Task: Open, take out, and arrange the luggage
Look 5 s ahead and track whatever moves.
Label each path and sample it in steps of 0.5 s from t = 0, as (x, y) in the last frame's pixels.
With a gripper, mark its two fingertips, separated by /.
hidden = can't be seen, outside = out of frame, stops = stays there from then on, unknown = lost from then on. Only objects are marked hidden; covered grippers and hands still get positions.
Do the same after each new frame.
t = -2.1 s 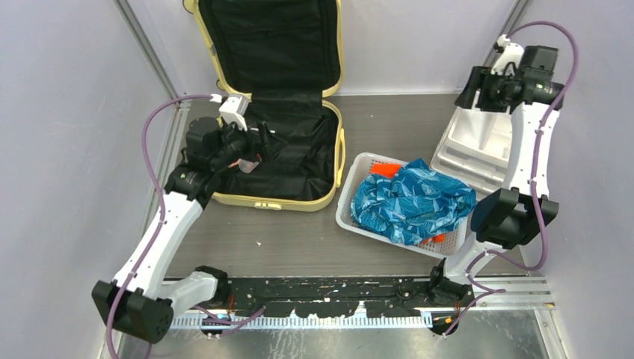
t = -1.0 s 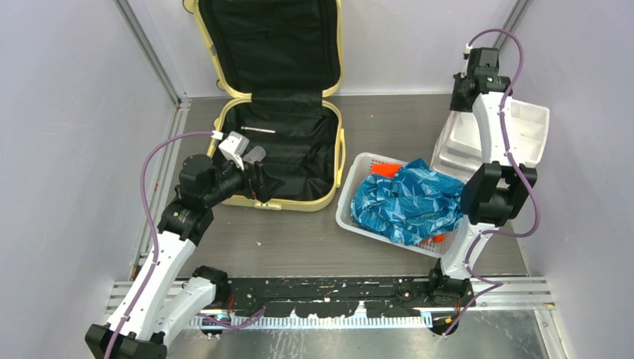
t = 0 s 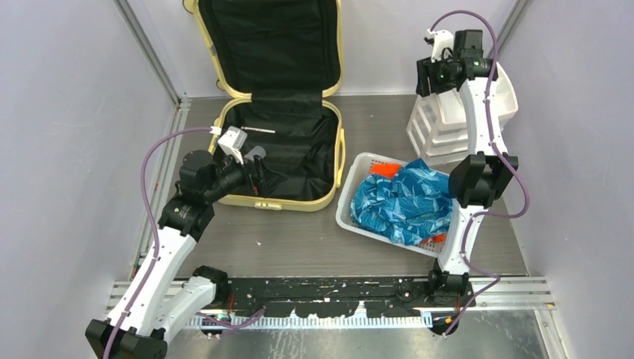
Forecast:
robot's left gripper: (265, 167)/(286, 175) (280, 161)/(293, 168) (307, 187)/(319, 195) (310, 181)/(325, 184) (303, 171)/(321, 179) (284, 176)/(305, 193) (275, 177)/(296, 194) stops
robot's right gripper: (417, 91)/(433, 86) (465, 98)/(490, 97) (468, 137)/(477, 151) (483, 120)/(482, 138) (482, 118)/(479, 139) (476, 123)/(470, 145) (475, 118)/(470, 139) (475, 109)/(469, 129) (477, 105)/(470, 123) (477, 112)/(470, 129) (484, 123)/(476, 139)

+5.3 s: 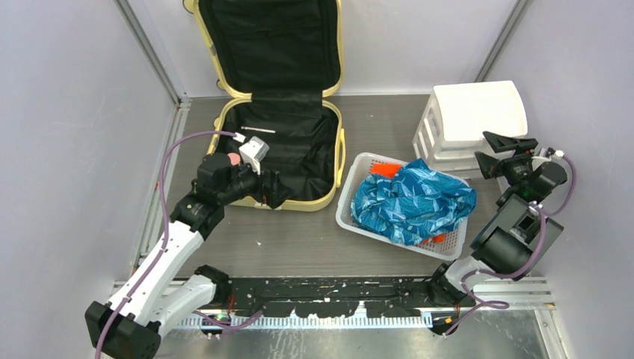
white plastic drawer organizer: (470, 129) (470, 129) (470, 129) (470, 129) (470, 129) (470, 129) (454, 122) (421, 116) stops
robot's left gripper: (274, 175)/(294, 189) (356, 147)/(375, 152) (412, 127)/(433, 124) (426, 110)/(448, 102) (421, 116)/(444, 112) (376, 91)/(401, 93) (345, 110)/(368, 110) (343, 115)/(363, 107) (354, 113)/(369, 98) (385, 112)/(401, 100) (385, 113)/(392, 108)
robot's right gripper: (486, 133)/(478, 152) (479, 141)/(481, 160) (476, 146)/(481, 166) (478, 145)/(485, 163) (475, 139)/(491, 151) (433, 109)/(459, 106) (434, 121)/(437, 121) (385, 124)/(393, 120) (425, 117)/(450, 109) (441, 131)/(459, 135) (442, 131)/(458, 136)

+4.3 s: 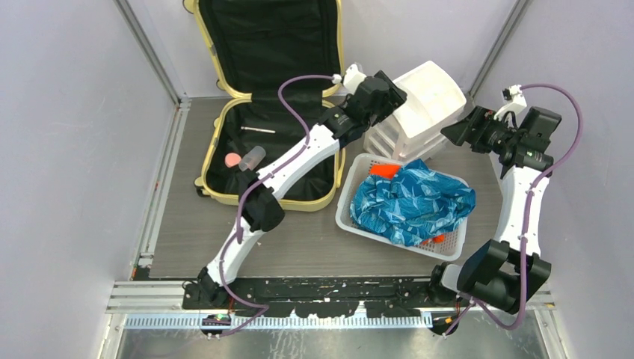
white plastic drawer organizer: (415, 113) (419, 113) (423, 113) (415, 103) (401, 90) (396, 86) (395, 86) (395, 86) (395, 86) (400, 91) (406, 95)
robot's left gripper: (384, 108)/(403, 93) (385, 117)/(396, 109) (380, 108)/(384, 105) (372, 110)/(375, 105) (368, 106)/(369, 102) (367, 107)/(369, 103) (368, 106)/(369, 102) (369, 106)/(370, 102) (365, 103)/(366, 99) (357, 93)/(358, 90) (357, 88)/(359, 84)
robot's right gripper: (442, 130)/(460, 135) (442, 131)/(458, 136) (439, 132)/(451, 139) (430, 122)/(438, 126) (430, 96)/(434, 106) (421, 89)/(422, 97) (420, 87)/(420, 95) (412, 87)/(411, 95) (414, 85)/(410, 94) (416, 86)/(411, 94) (420, 87)/(415, 95)

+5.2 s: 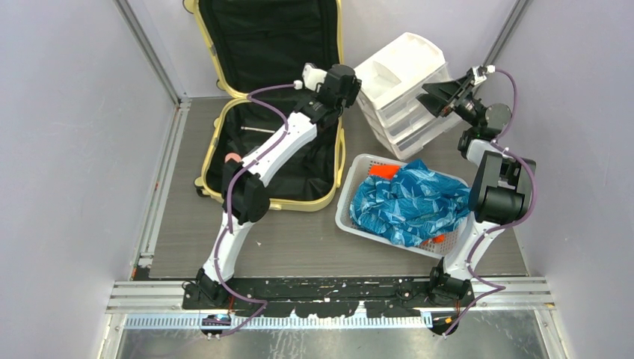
white plastic drawer organizer: (408, 96) (407, 92) (405, 87) (404, 94) (413, 101) (430, 103) (430, 99) (426, 102) (421, 107) stops
robot's left gripper: (358, 85)/(359, 82) (358, 76)/(360, 73) (355, 81)/(357, 78) (351, 86)/(354, 84) (353, 89)/(356, 86) (351, 80)/(352, 80) (373, 84)/(374, 84) (361, 92)/(377, 93) (355, 113)/(368, 114) (318, 160)/(331, 164) (291, 199)/(306, 206)
robot's right gripper: (422, 85)/(415, 94) (424, 79)/(418, 86) (418, 88)/(414, 94) (415, 97)/(412, 101) (423, 101)/(420, 105) (428, 110)/(426, 114) (456, 120)/(454, 124) (447, 127)/(459, 135) (420, 139)/(440, 136) (391, 172)/(408, 157) (371, 175)/(381, 156)

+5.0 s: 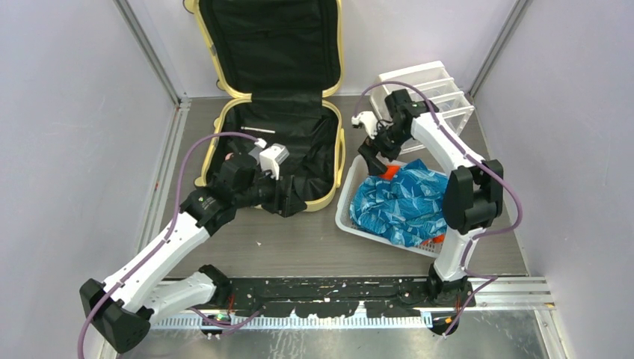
white plastic drawer organizer: (421, 107) (421, 107) (421, 107) (421, 107) (421, 107) (421, 107) (421, 107) (421, 107) (422, 108) (424, 118) (426, 131)
white perforated basket: (403, 206) (405, 210) (405, 210) (406, 210) (420, 214) (455, 223) (471, 226) stops
blue patterned garment: (411, 204) (411, 210) (411, 210) (412, 211) (427, 215) (460, 222) (476, 225) (475, 226) (475, 226) (474, 224) (472, 222)
orange cloth: (405, 203) (407, 208) (407, 208) (408, 208) (423, 213) (457, 221) (471, 224) stops
robot's left gripper: (291, 198)/(306, 205) (293, 198)/(308, 204) (303, 197)/(317, 203) (321, 224)/(336, 226) (354, 220)/(358, 220) (394, 232)/(397, 232) (400, 244)/(409, 244) (343, 188)/(357, 193) (328, 190)/(342, 196) (328, 194)/(341, 200) (351, 151)/(367, 159)
robot's right gripper: (371, 175)/(382, 156) (378, 168)/(378, 168) (382, 179)/(381, 165) (378, 194)/(385, 177) (396, 184)/(408, 173) (423, 168)/(442, 163) (426, 159)/(444, 155) (389, 119)/(407, 107) (402, 120)/(412, 112) (425, 143)/(432, 138) (448, 162)/(459, 156)

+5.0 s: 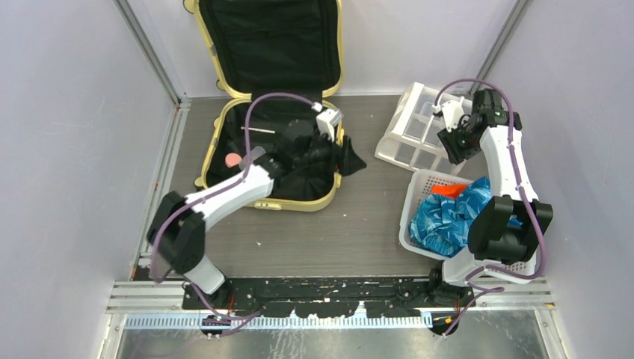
white plastic drawer organizer: (426, 131) (426, 131) (427, 131) (422, 128) (412, 121) (402, 117) (392, 114) (390, 106) (395, 96) (393, 96) (389, 105)
robot's left gripper: (349, 155)/(365, 163) (378, 127)/(391, 126) (394, 129)/(404, 125) (409, 131)/(409, 131) (395, 125)/(396, 125) (381, 124)/(383, 124) (382, 125)/(384, 125) (380, 117)/(382, 118) (382, 106)/(384, 106) (383, 119)/(385, 120) (384, 130)/(385, 132)
robot's right gripper: (450, 161)/(460, 155) (421, 146)/(434, 144) (429, 144)/(440, 145) (432, 144)/(442, 146) (433, 129)/(440, 133) (406, 94)/(408, 104) (399, 92)/(402, 104) (405, 81)/(402, 90) (419, 73)/(416, 78) (424, 97)/(421, 102) (423, 118)/(421, 123)

